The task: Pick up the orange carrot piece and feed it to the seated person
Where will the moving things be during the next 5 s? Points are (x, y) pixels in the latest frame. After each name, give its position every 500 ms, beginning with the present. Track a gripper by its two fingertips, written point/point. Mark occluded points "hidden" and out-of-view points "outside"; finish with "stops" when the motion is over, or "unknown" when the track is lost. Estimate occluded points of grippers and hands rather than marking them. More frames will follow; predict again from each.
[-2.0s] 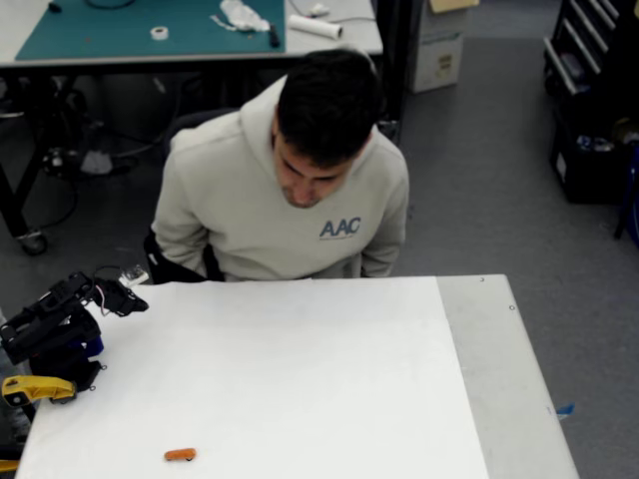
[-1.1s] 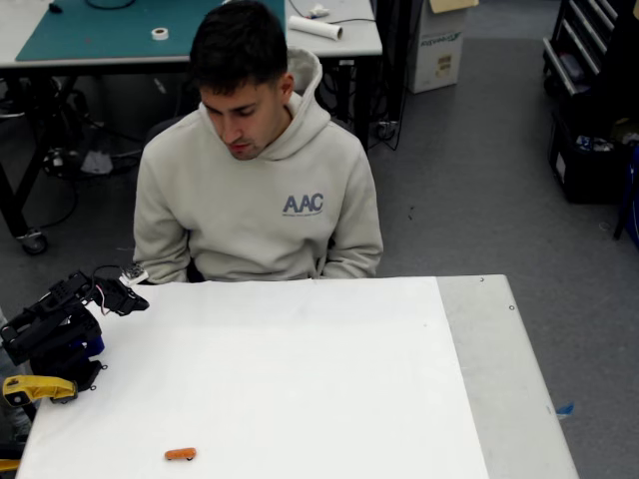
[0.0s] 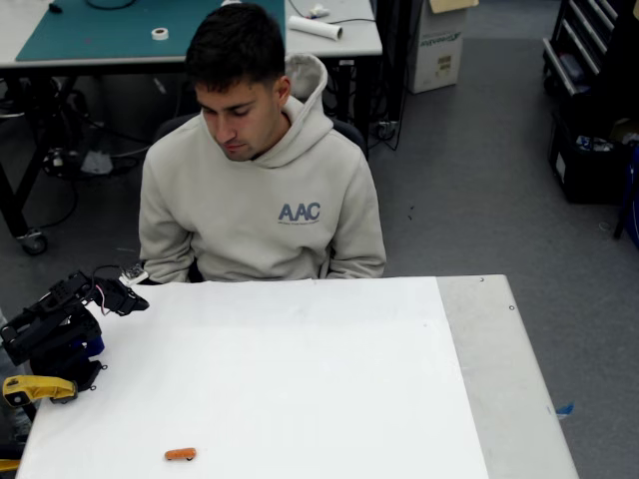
gripper: (149, 306)/(149, 306) (149, 306)/(149, 306) (149, 306)/(149, 306) (150, 306)/(150, 306) (161, 300)/(161, 300) (193, 310)/(193, 310) (211, 355)/(211, 355) (195, 414)/(195, 414) (176, 444)/(176, 444) (175, 445)/(175, 445) (176, 446)/(170, 460)

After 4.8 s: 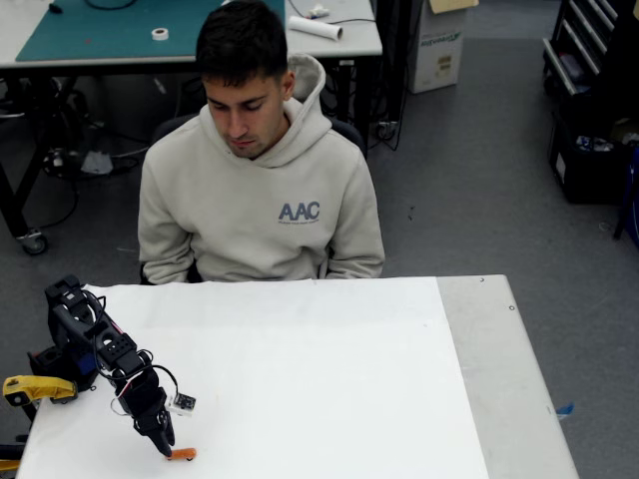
orange carrot piece: (180, 454) (180, 454) (180, 454) (181, 453) (203, 440) (251, 366) (268, 289) (258, 235) (249, 180) (247, 168) (247, 166)
gripper: (176, 445)/(173, 453) (176, 446)/(170, 460) (177, 452)/(171, 466) (177, 452)/(175, 456) (186, 450)/(184, 454) (257, 374)/(258, 375) (280, 261)/(281, 258) (272, 201)/(273, 197) (255, 173)/(254, 169) stops

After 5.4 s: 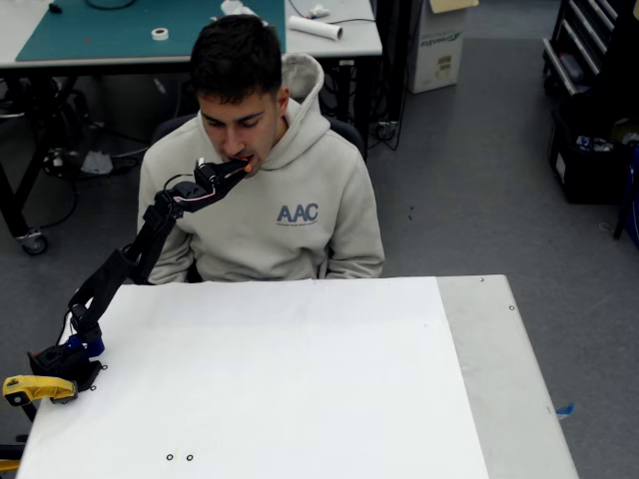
gripper: (251, 169)/(251, 165) (251, 168)/(251, 154) (266, 183)/(265, 167) (262, 181)/(262, 180) (256, 183)/(256, 183) (228, 192)/(228, 192) (173, 197)/(173, 197) (151, 224)/(151, 224) (157, 254)/(157, 254) (157, 295)/(157, 295) (146, 308)/(146, 308)

